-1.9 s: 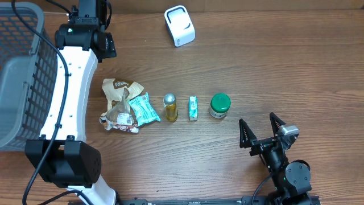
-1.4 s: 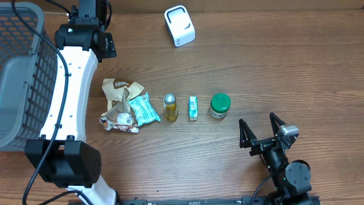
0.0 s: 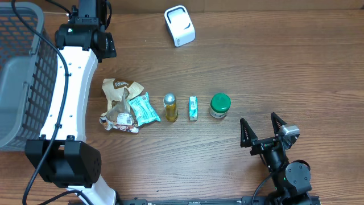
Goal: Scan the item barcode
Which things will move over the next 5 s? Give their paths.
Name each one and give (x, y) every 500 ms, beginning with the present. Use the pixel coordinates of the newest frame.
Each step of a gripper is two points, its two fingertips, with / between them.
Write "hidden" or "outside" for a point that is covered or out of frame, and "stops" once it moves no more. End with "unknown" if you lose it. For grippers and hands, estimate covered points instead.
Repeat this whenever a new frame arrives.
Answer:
robot's right gripper: (243, 120)/(271, 114) (243, 120)/(271, 114) (243, 120)/(271, 114) (243, 120)/(271, 114) (243, 120)/(271, 114) (243, 121)/(270, 115) (271, 124)/(305, 116) (260, 91)/(297, 89) (216, 82)/(244, 88) (213, 88)/(237, 101) (209, 93)/(232, 108)

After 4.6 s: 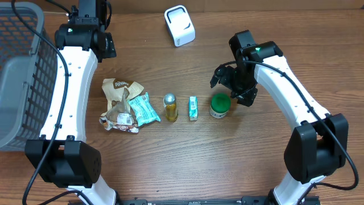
robot's right gripper: (213, 88)/(237, 102) (210, 96)/(232, 110) (213, 98)/(229, 109) (214, 100)/(229, 108) (209, 100)/(230, 100) (209, 102)/(235, 109) (212, 103)/(237, 109) (215, 104)/(240, 110) (211, 103)/(237, 109) (211, 103)/(236, 108) (213, 106)/(233, 109)

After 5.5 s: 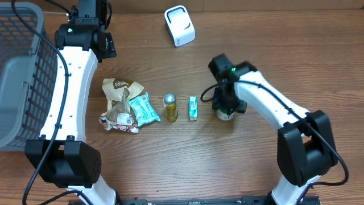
white jar with green lid: (227, 108) (225, 105) (223, 104) (223, 105) (222, 104) (227, 95) (231, 78) (217, 40) (198, 12) (185, 9) (182, 7)
robot's right gripper: (220, 107)/(235, 109) (222, 93)/(235, 101) (216, 99)/(227, 110) (216, 98)/(227, 111) (214, 97)/(225, 110) (216, 93)/(227, 104) (225, 69)/(238, 75) (214, 38)/(229, 40) (190, 9)/(206, 5) (179, 14)/(192, 10) (177, 11)/(190, 6)

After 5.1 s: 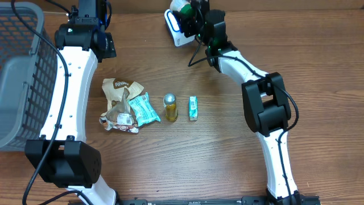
white jar with green lid: (181, 7) (210, 11) (239, 15) (263, 28) (273, 75) (278, 104) stops
robot's right gripper: (177, 14)/(190, 9) (177, 10)/(189, 5) (186, 3)/(198, 1) (263, 46)/(277, 53) (273, 91)/(288, 97) (272, 100)/(287, 106) (267, 97)/(293, 107) (258, 72)/(284, 81) (201, 95)/(220, 94) (191, 104)/(207, 103) (186, 109)/(199, 107)

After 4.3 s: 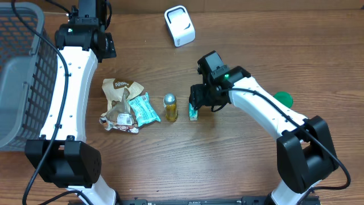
small teal Kleenex tissue pack: (193, 108) (197, 107) (201, 106) (215, 103) (220, 103) stops
robot's right gripper: (192, 102)/(208, 100) (186, 105)/(202, 103) (191, 109)/(195, 108) (213, 102)/(216, 102) (216, 103)/(226, 103) (213, 102)/(227, 102) (207, 100)/(233, 99) (233, 97)/(233, 97) (230, 103)/(230, 103) (222, 96)/(223, 96) (230, 99)/(231, 99)

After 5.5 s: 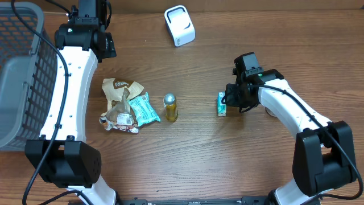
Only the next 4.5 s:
small teal Kleenex tissue pack: (222, 104) (221, 104) (210, 105) (210, 105) (210, 105) (211, 106) (205, 103) (205, 102) (210, 105) (215, 108)
robot's right gripper: (230, 102)/(231, 102) (226, 107)/(228, 107) (218, 103)/(224, 104) (214, 102)/(221, 103) (213, 103)/(220, 104) (214, 106)/(217, 107) (208, 101)/(208, 101) (211, 107)/(211, 107) (223, 108)/(223, 108) (223, 107)/(223, 107)

